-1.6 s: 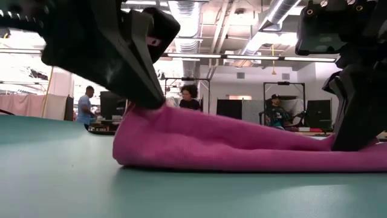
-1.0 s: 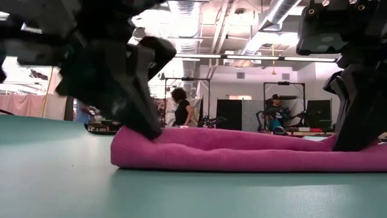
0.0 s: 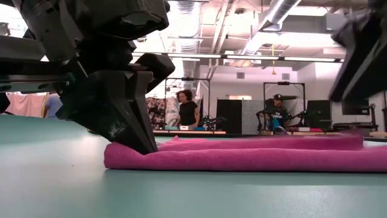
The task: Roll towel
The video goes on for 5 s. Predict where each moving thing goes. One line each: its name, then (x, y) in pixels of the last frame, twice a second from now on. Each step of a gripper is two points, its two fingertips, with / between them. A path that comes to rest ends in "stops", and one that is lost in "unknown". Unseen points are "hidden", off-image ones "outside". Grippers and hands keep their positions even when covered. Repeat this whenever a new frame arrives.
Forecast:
pink towel: (245, 154) (244, 154) (244, 155) (244, 156) (243, 155) (243, 154) (242, 153) (241, 152) (239, 151) (233, 151) (248, 139)
left gripper: (147, 154)/(157, 151) (147, 155)/(157, 151) (147, 155)/(157, 151) (146, 155)/(157, 151) (147, 152)/(157, 149) (148, 149)/(158, 146) (148, 147)/(158, 145) (148, 148)/(157, 145) (148, 148)/(157, 145) (148, 117)/(156, 113) (161, 142)/(169, 138)
right gripper: (342, 103)/(330, 99) (339, 119)/(329, 115) (336, 135)/(327, 131) (333, 151)/(325, 147) (330, 128)/(323, 123) (327, 105)/(321, 99) (324, 103)/(320, 95) (322, 132)/(322, 123) (319, 162)/(323, 151) (312, 160)/(317, 150) (322, 124)/(328, 116)

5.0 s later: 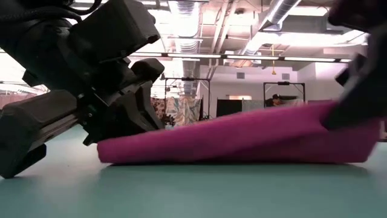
pink towel: (248, 139) (240, 138) (233, 138) (230, 138) (231, 138) (233, 137) (234, 139) (235, 139) (240, 144) (244, 145) (246, 143)
left gripper: (161, 142)/(169, 138) (132, 118)/(139, 114) (103, 95)/(109, 91) (110, 117)/(117, 112) (136, 138)/(143, 133) (156, 124)/(162, 119) (155, 89)/(160, 85) (174, 118)/(180, 113) (168, 137)/(174, 133) (164, 144)/(171, 142) (163, 144)/(169, 141)
right gripper: (322, 124)/(328, 116) (315, 137)/(316, 130) (309, 149)/(305, 143) (306, 154)/(300, 149) (305, 154)/(300, 149) (305, 154)/(300, 149) (305, 154)/(300, 149) (305, 154)/(300, 149) (305, 152)/(299, 147) (304, 147)/(298, 142) (298, 110)/(293, 106)

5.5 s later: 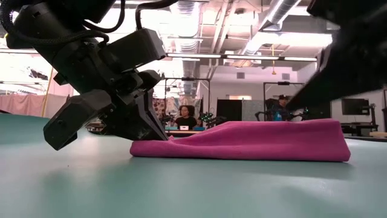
pink towel: (246, 143) (237, 145) (229, 147) (222, 148) (217, 147) (214, 147) (208, 147) (201, 146) (202, 148) (203, 146) (197, 141)
left gripper: (163, 144)/(169, 141) (162, 143)/(168, 141) (161, 143)/(167, 140) (158, 143)/(164, 140) (151, 144)/(158, 141) (151, 143)/(157, 141) (148, 139)/(155, 136) (137, 130)/(145, 126) (141, 148)/(150, 144) (138, 148)/(148, 144) (129, 147)/(140, 143)
right gripper: (290, 111)/(285, 107) (284, 124)/(278, 120) (277, 138)/(271, 133) (281, 141)/(270, 133) (301, 130)/(277, 113) (282, 160)/(266, 139) (270, 157)/(265, 146) (261, 153)/(263, 145) (261, 155)/(262, 145) (269, 147)/(265, 138) (263, 130)/(260, 123)

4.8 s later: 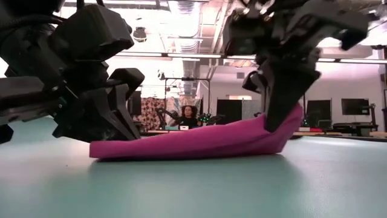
pink towel: (202, 142) (191, 141) (175, 143) (150, 144) (135, 142) (130, 137) (125, 134) (123, 133) (123, 134) (124, 137) (124, 139)
left gripper: (133, 147)/(143, 144) (123, 146)/(136, 143) (110, 147)/(126, 143) (92, 149)/(112, 144) (91, 135)/(109, 130) (101, 110)/(114, 105) (106, 90)/(116, 86) (102, 66)/(110, 62) (88, 58)/(96, 53) (66, 100)/(76, 94) (43, 142)/(55, 135)
right gripper: (268, 131)/(265, 124) (256, 129)/(252, 121) (241, 135)/(237, 127) (220, 143)/(216, 136) (210, 145)/(206, 139) (209, 145)/(205, 139) (207, 145)/(203, 140) (206, 145)/(201, 140) (204, 144)/(200, 138) (200, 141)/(196, 134) (196, 138)/(192, 131)

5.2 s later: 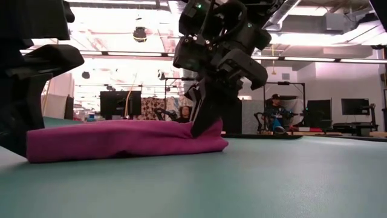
pink towel: (125, 140) (108, 139) (100, 137) (98, 136) (98, 135) (98, 134) (103, 131) (102, 130) stops
left gripper: (34, 159)/(47, 152) (9, 162)/(21, 153) (50, 115)/(59, 109) (90, 99)/(98, 95) (108, 118)/(115, 116) (125, 138)/(133, 136) (133, 138)/(140, 136) (134, 132)/(141, 130) (130, 90)/(135, 87) (90, 126)/(97, 122) (60, 114)/(69, 110)
right gripper: (194, 137)/(190, 129) (184, 132)/(181, 125) (180, 131)/(178, 124) (178, 129)/(175, 122) (174, 126)/(171, 119) (170, 123)/(166, 117) (170, 124)/(166, 119) (172, 137)/(168, 132) (173, 140)/(168, 136) stops

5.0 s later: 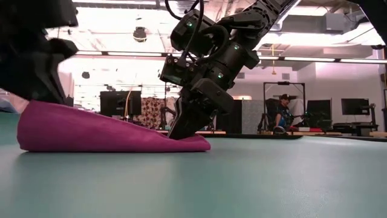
pink towel: (100, 132) (100, 132) (105, 137) (100, 142) (99, 140) (96, 142) (92, 140) (92, 142) (93, 143) (93, 142) (97, 141)
left gripper: (60, 114)/(69, 110) (91, 73)/(97, 68) (69, 126)/(76, 122) (47, 144)/(54, 141) (45, 144)/(52, 142) (41, 144)/(48, 142) (54, 118)/(60, 114) (44, 133)/(51, 131) (39, 139)/(46, 136) (38, 138)/(46, 136) (47, 137)/(54, 135)
right gripper: (173, 140)/(168, 136) (173, 140)/(168, 136) (173, 139)/(168, 135) (172, 138)/(167, 134) (147, 101)/(143, 97) (124, 147)/(120, 142) (121, 147)/(118, 143) (120, 147)/(117, 143) (133, 141)/(130, 136) (151, 133)/(148, 129) (171, 137)/(167, 134)

